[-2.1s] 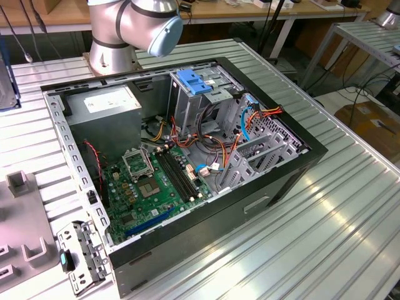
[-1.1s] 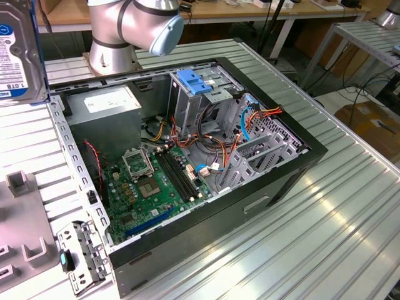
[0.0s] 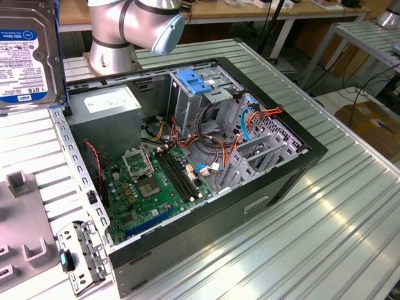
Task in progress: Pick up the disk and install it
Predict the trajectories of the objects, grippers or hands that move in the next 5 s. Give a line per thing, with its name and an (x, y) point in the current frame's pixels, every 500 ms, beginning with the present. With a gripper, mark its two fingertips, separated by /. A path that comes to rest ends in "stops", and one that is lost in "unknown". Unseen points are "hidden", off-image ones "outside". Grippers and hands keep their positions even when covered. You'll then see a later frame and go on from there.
hard disk in blue caddy: (23, 55) (37, 56) (52, 55) (75, 53) (93, 52) (111, 51) (127, 49) (143, 47) (158, 45) (163, 45) (164, 45)
gripper: outside outside (21, 28)/(25, 39) (44, 27)/(49, 38) (69, 26)/(76, 36) (87, 25)/(94, 35) (107, 24)/(114, 33) (122, 23)/(130, 32) (138, 22)/(146, 31) (142, 21)/(151, 30) (143, 21)/(151, 30)

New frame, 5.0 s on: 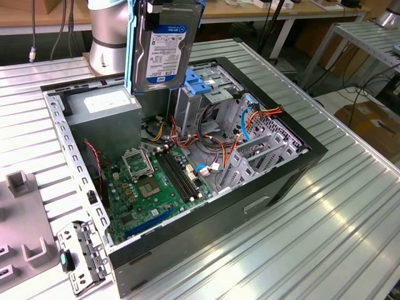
hard disk in blue caddy: (164, 45) (164, 45) (166, 47) (171, 51) (176, 56) (183, 66) (189, 76) (195, 82) (201, 88) (208, 89) (215, 92)
gripper: (143, 21)/(151, 30) (143, 21)/(151, 30) (144, 21)/(152, 30) (149, 24)/(157, 33) (154, 33)/(163, 43) (163, 46)/(172, 56) (170, 55)/(180, 66) (177, 64)/(187, 76) (182, 69)/(192, 80) (189, 69)/(200, 81) (197, 71)/(208, 82)

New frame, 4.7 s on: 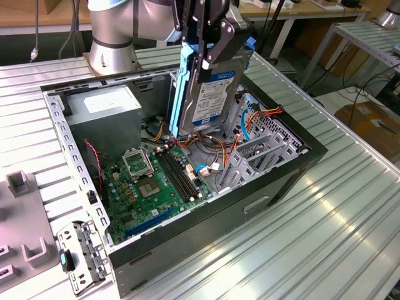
hard disk in blue caddy: (211, 89) (218, 94) (226, 98) (235, 101) (243, 103) (252, 106) (259, 108) (265, 108) (271, 109) (274, 111) (274, 112)
gripper: (193, 70)/(203, 81) (200, 73)/(211, 84) (208, 81)/(220, 92) (220, 89)/(232, 102) (231, 92)/(243, 104) (243, 91)/(255, 102) (252, 90)/(264, 101) (262, 89)/(274, 100) (265, 91)/(276, 102) (266, 94)/(278, 104) (266, 96)/(278, 106)

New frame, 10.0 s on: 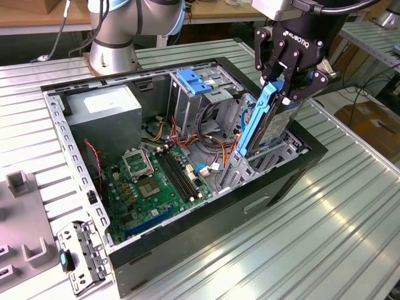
hard disk in blue caddy: (274, 116) (273, 117) (264, 135) (249, 163) stops
gripper: (266, 100)/(277, 110) (266, 100)/(277, 110) (264, 98)/(279, 111) (261, 103)/(275, 116) (262, 109)/(272, 118) (265, 118)/(265, 119) (262, 123)/(263, 123) (260, 127)/(260, 128) stops

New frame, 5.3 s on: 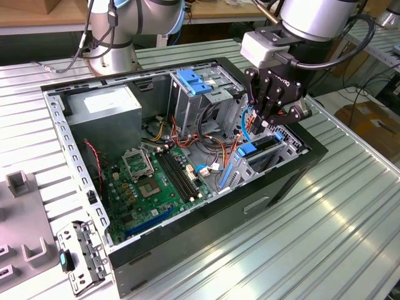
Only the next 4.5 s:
gripper: (258, 130)/(258, 130) (263, 128)/(264, 128) (270, 125)/(270, 126) (276, 123)/(276, 123) (277, 123)/(277, 123) (277, 123)/(277, 123) (277, 123)/(277, 123) (278, 122)/(278, 123) (279, 120)/(279, 121) (280, 119)/(281, 119)

